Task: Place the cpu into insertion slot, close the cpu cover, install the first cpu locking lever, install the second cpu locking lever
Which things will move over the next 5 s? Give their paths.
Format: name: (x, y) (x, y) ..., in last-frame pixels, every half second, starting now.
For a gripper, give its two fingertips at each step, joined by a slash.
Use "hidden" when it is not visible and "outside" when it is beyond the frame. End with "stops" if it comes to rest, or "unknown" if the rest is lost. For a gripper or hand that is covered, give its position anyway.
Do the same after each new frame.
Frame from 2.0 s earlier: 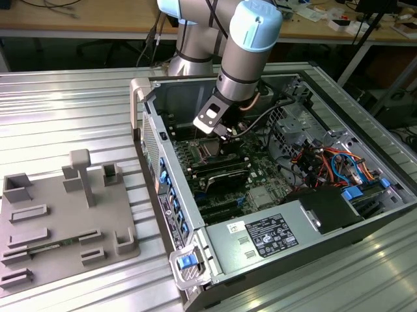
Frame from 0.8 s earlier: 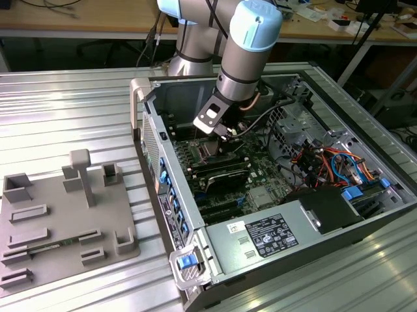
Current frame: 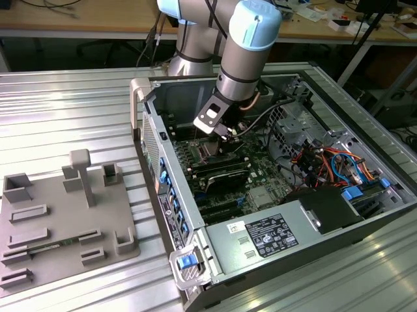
gripper: (222, 151)/(215, 139) (224, 148)/(216, 133) (223, 142)/(219, 134) (221, 138)/(221, 138) (221, 138)/(221, 138) (221, 138)/(221, 138) (221, 138)/(221, 138) (223, 137)/(223, 137) (224, 135)/(224, 135) (227, 133)/(227, 132) (233, 131)/(233, 131)

